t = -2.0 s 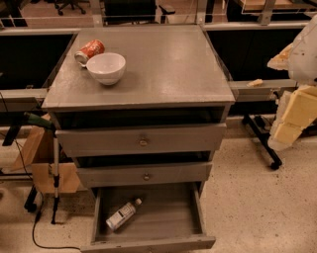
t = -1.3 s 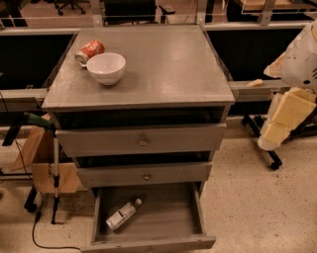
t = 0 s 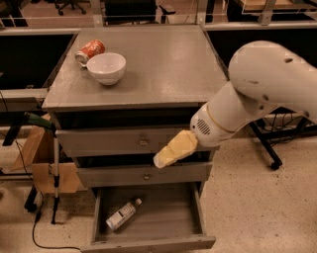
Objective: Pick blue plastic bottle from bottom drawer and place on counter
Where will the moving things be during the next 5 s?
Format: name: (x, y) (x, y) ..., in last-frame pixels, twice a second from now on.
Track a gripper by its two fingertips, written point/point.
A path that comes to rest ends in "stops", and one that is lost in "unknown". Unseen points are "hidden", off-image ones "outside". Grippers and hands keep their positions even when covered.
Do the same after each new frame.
robot gripper: (158, 164)/(208, 121) (127, 160)/(182, 140) (117, 163)/(174, 150) (113, 166)/(170, 156) (108, 168)/(167, 162) (108, 188)/(162, 196) (94, 211)/(140, 237) (81, 202)/(119, 236) (80, 204)/(116, 238) (90, 201)/(120, 237) (98, 200)/(122, 239)

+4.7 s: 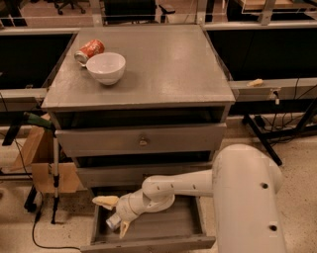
robot gripper: (94, 200)/(121, 237) (100, 200)/(122, 239) (106, 201)/(124, 241) (111, 199)/(125, 241) (116, 193)/(125, 236) (121, 189)/(126, 231) (126, 186)/(129, 227) (130, 186)/(130, 225) (130, 189)/(130, 227) (130, 191)/(130, 229) (129, 194)/(129, 229)

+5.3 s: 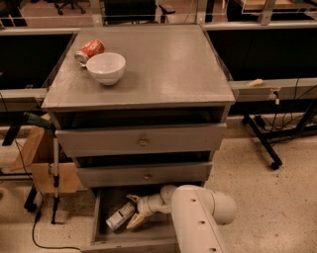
plastic tea bottle with white label: (123, 215) (120, 215) (119, 215) (118, 215) (120, 217) (124, 219) (130, 220) (135, 217) (142, 214) (147, 212) (152, 210)
robot gripper: (127, 196)/(127, 228) (125, 202)/(126, 222) (125, 204)/(125, 220) (124, 204)/(125, 221) (125, 207)/(127, 223) (130, 209)/(131, 226) (136, 210)/(137, 228) (142, 206)/(143, 225) (149, 203)/(150, 223) (154, 200)/(155, 221) (159, 198)/(160, 219)

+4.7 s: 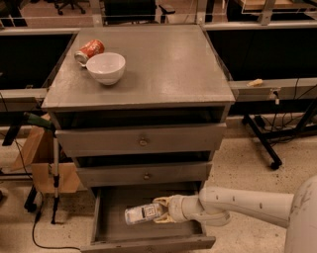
plastic tea bottle with white label: (147, 212) (154, 209) (166, 210) (180, 210) (186, 205) (194, 189) (213, 152) (228, 101) (229, 75) (216, 59) (200, 56)
robot gripper: (154, 200)/(155, 221) (162, 197)/(163, 218) (176, 197)/(175, 221) (192, 197)/(188, 223) (198, 192)/(194, 219) (207, 176)/(202, 204) (228, 138)/(221, 169) (244, 84)/(236, 120) (246, 56)/(238, 95) (233, 41)/(225, 79) (215, 38)/(211, 72)

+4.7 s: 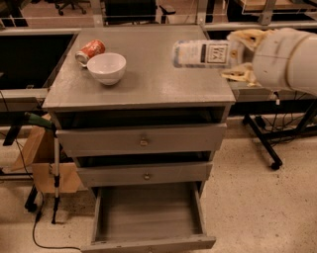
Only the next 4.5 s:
plastic tea bottle with white label: (212, 54) (194, 56) (177, 58) (163, 60) (159, 65) (156, 71) (154, 76) (154, 79) stops
robot gripper: (228, 37)/(221, 74) (209, 38)/(206, 72) (189, 40)/(191, 70) (174, 42)/(179, 69) (169, 46)/(175, 73) (165, 53)/(172, 78) (163, 58)/(169, 83) (163, 62)/(169, 85) (163, 63)/(168, 87) (163, 64)/(168, 87)

